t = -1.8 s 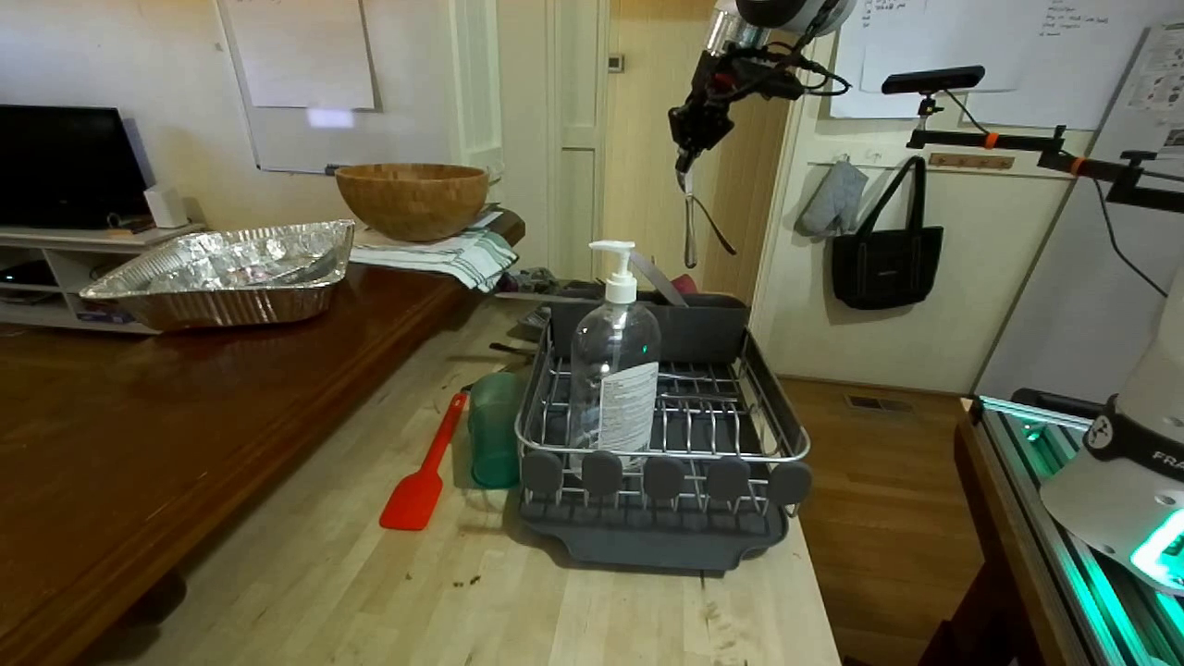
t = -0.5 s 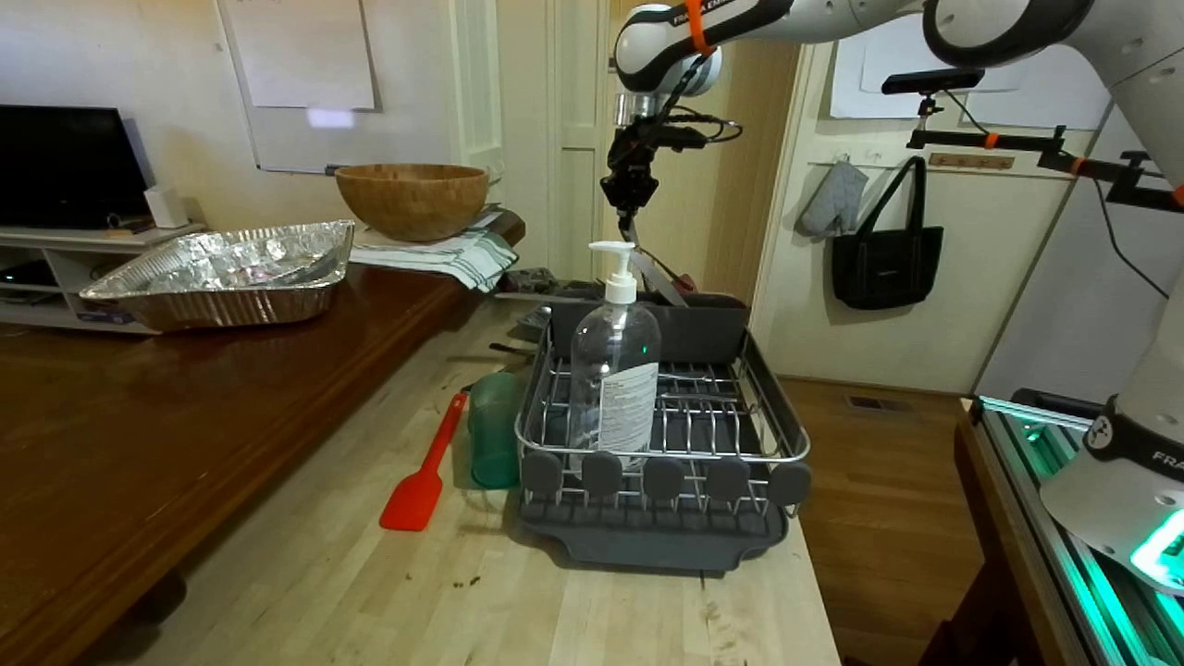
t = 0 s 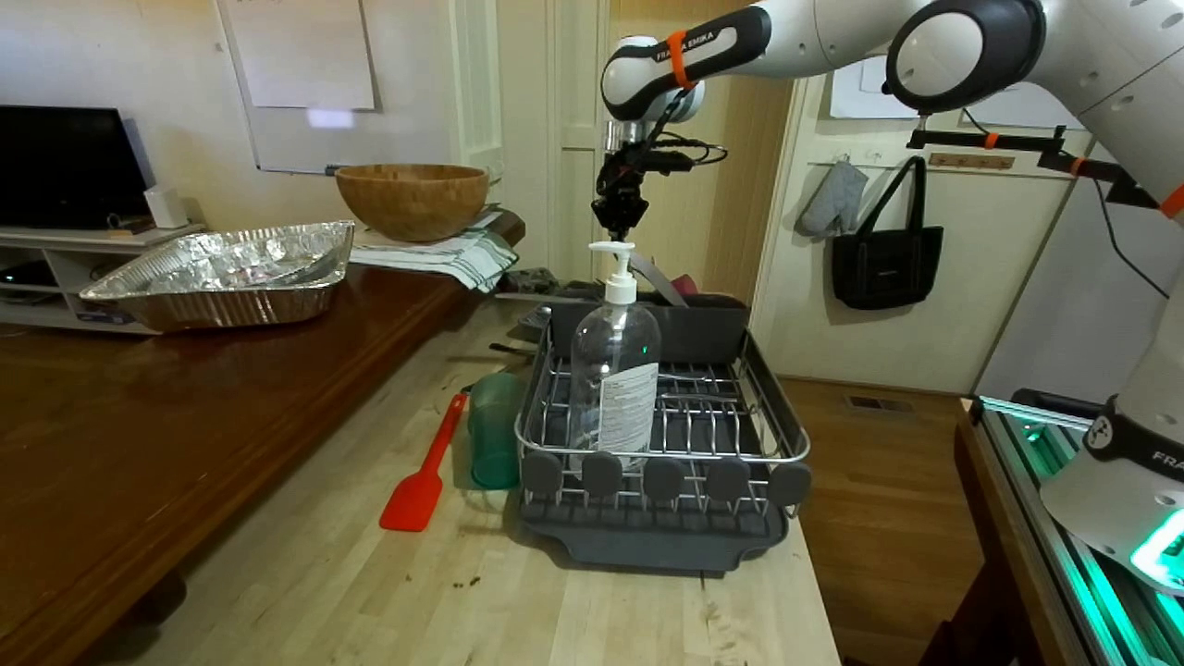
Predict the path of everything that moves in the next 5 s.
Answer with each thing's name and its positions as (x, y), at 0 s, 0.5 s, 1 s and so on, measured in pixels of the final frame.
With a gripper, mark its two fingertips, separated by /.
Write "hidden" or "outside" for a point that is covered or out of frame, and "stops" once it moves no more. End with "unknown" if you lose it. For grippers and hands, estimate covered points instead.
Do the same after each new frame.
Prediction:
gripper: (619, 249)/(617, 249) (610, 256)/(609, 256) (599, 276)/(597, 276) (616, 286)/(597, 292) (636, 223)/(605, 236) (651, 238)/(635, 253) (662, 263)/(649, 279) (678, 262)/(662, 282) (667, 276)/(650, 294) (652, 292)/(639, 305) (660, 287)/(646, 300)

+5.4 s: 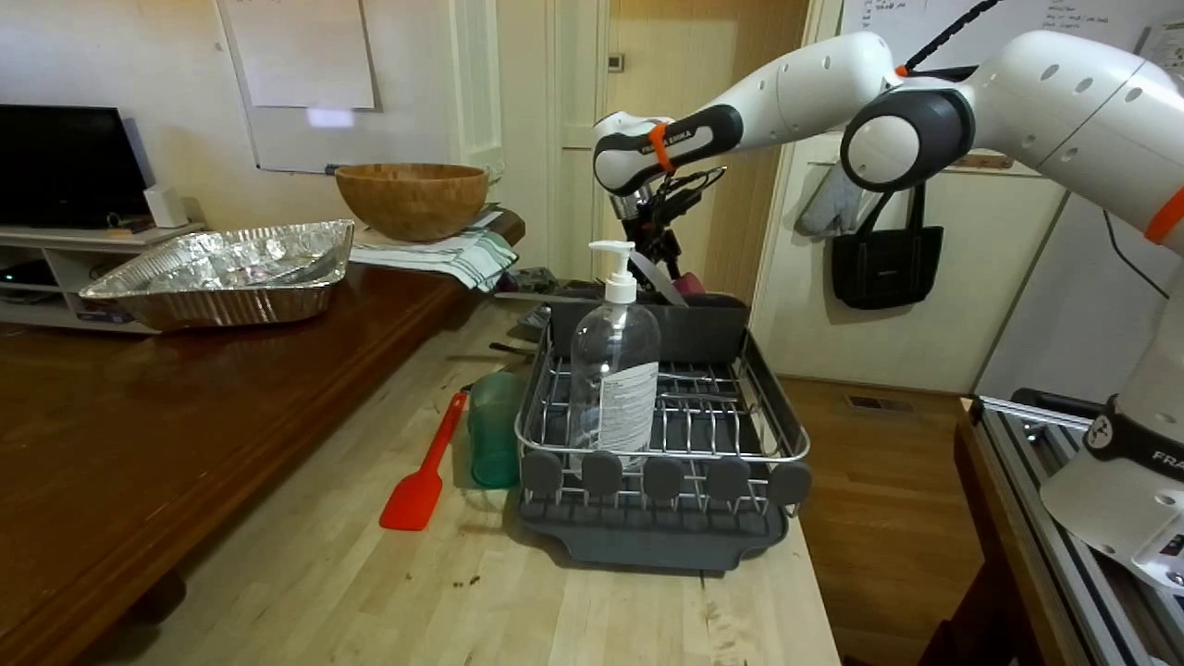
pink cup: (688, 292) (690, 292) (688, 292) (677, 280) (628, 213) (595, 160) (589, 145) (591, 145) (577, 131) (578, 140) (584, 156)
gripper: (676, 279)/(656, 297) (692, 282)/(670, 301) (702, 296)/(682, 313) (687, 288)/(669, 304) (633, 215)/(614, 231) (600, 160)/(575, 178) (599, 144)/(571, 163) (599, 145)/(571, 163) (589, 134)/(557, 153) (571, 129)/(528, 149) (592, 164)/(549, 188)

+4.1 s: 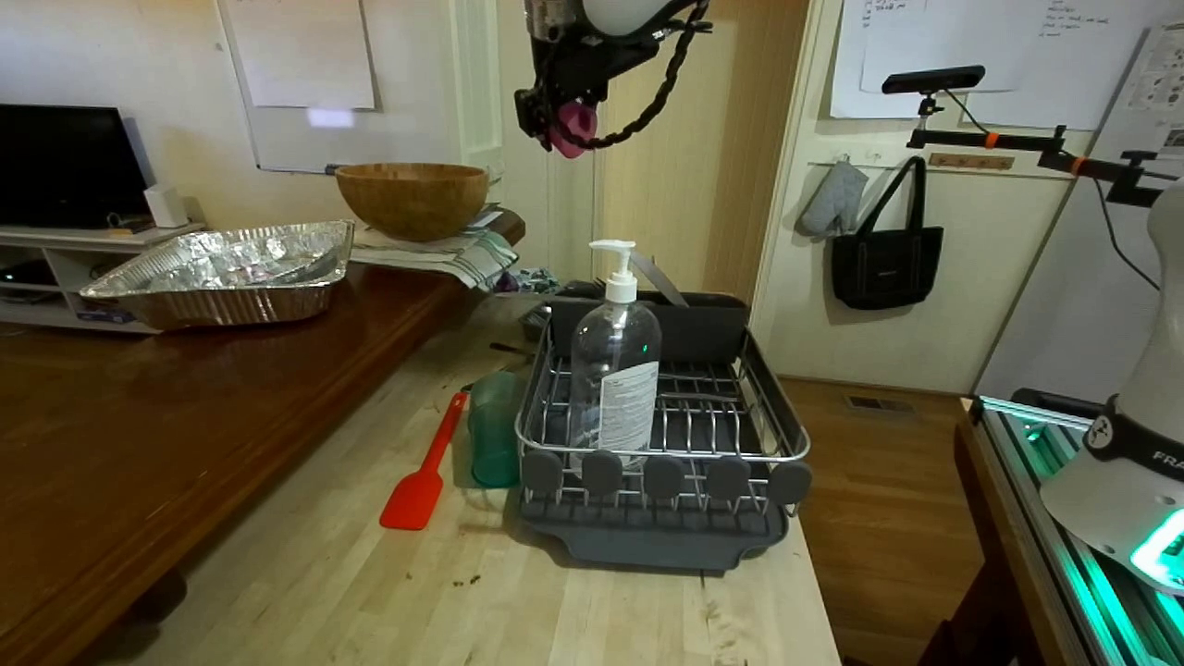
pink cup: (574, 128) (580, 144) (586, 161) (580, 160) (584, 151) (606, 176) (586, 181) (563, 170) (544, 164) hidden hidden
gripper: (582, 127)/(547, 146) (577, 138)/(531, 158) (603, 178)/(561, 201) (596, 164)/(553, 186) (592, 146)/(535, 171) (644, 175)/(588, 209) (606, 165)/(560, 204) (577, 139)/(527, 175) (582, 155)/(527, 187) (578, 155)/(521, 186) (589, 179)/(528, 212)

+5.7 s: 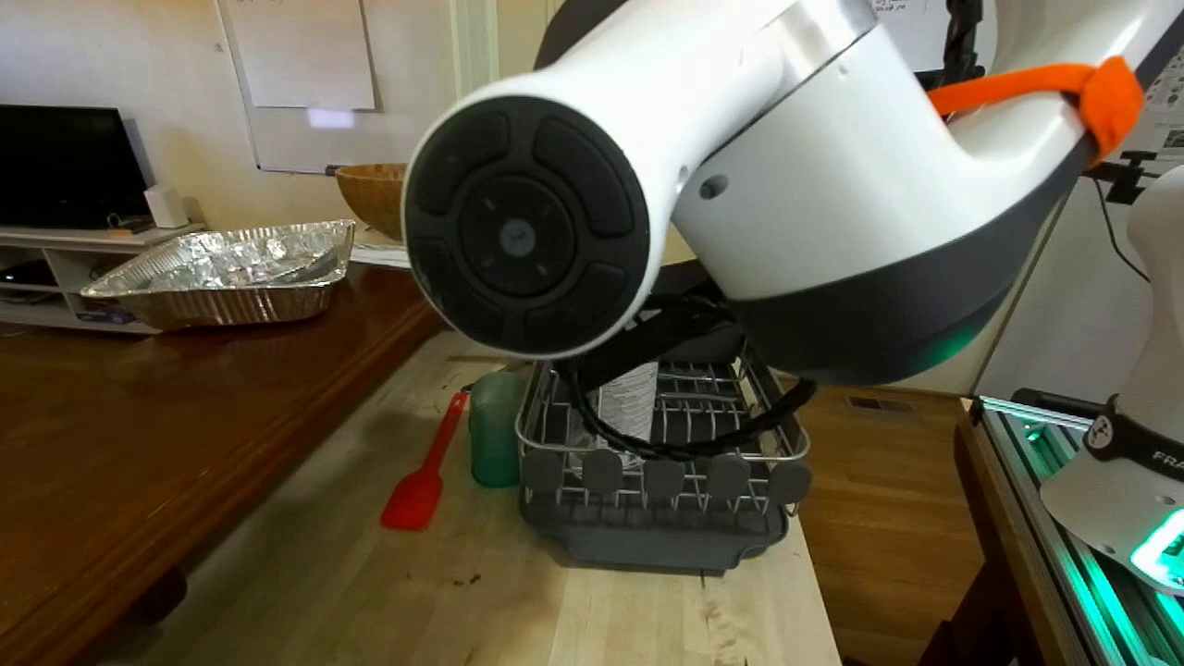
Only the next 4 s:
clear pump bottle: (614, 374) hidden hidden (640, 383) (683, 401) (716, 427) stops
gripper: (618, 201)/(558, 235) (667, 218)/(601, 252) (707, 247)/(642, 277) (724, 230)/(667, 258) (670, 188)/(621, 217) (619, 218)/(570, 247) (560, 238)/(514, 269) (578, 294)/(530, 318) (604, 334)/(552, 343)

